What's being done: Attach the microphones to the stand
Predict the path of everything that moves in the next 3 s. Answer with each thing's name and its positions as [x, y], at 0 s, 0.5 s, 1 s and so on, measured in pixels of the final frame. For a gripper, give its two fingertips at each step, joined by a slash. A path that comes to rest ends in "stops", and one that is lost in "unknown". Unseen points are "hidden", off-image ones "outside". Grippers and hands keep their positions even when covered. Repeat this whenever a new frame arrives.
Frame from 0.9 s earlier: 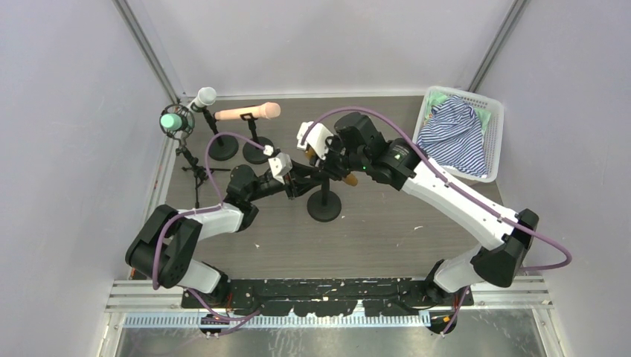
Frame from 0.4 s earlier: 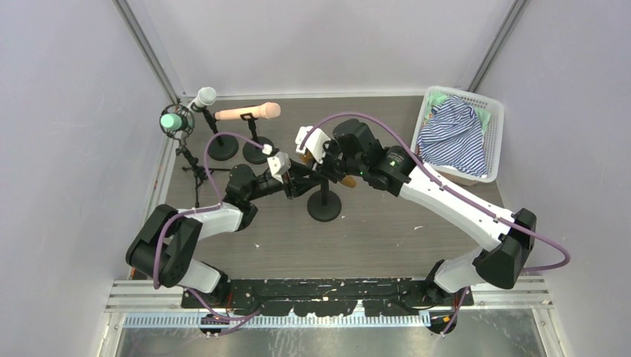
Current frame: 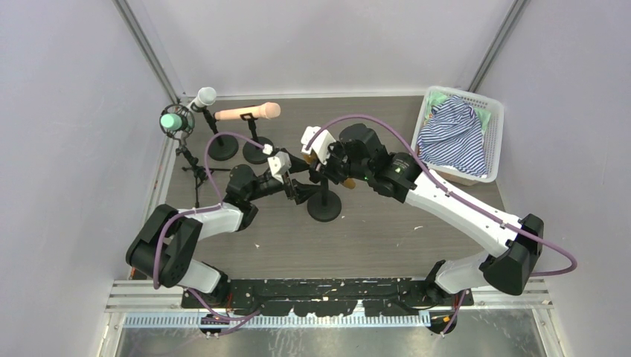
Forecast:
robot's left gripper: [316, 165]/[324, 185] [311, 160]/[322, 187] [296, 165]/[312, 192] [269, 175]/[294, 187] [232, 192]/[263, 192] [222, 197]/[253, 197] [214, 200]/[246, 200]
robot's right gripper: [319, 169]/[325, 157] [320, 170]/[326, 158] [320, 174]/[333, 149] [337, 174]/[360, 152] [366, 174]/[400, 165] [410, 173]/[442, 181] [419, 187]/[450, 194]

